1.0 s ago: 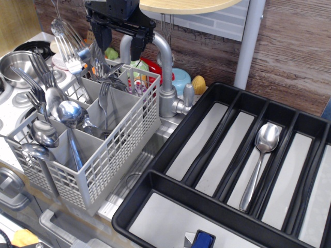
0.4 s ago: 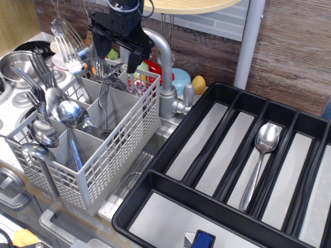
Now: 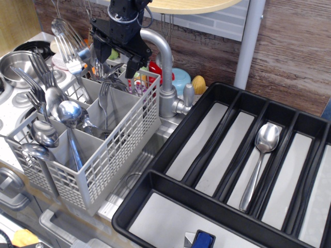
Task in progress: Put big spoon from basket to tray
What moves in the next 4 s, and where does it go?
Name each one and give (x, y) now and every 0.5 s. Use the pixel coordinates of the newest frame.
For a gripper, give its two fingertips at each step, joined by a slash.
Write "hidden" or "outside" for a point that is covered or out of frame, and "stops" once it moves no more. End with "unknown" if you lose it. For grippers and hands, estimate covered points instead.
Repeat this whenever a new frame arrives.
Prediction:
big silver spoon: (108, 100) (109, 99) (112, 95) (107, 82) (110, 51) (154, 44) (198, 57) (226, 93) (243, 129)
black robot gripper: (101, 63)/(129, 78) (103, 64)/(120, 73) (107, 63)/(114, 67) (97, 51)/(103, 55) (106, 6)/(112, 10) outside (197, 2)/(202, 4) (213, 43)/(221, 47) (222, 83)/(231, 86)

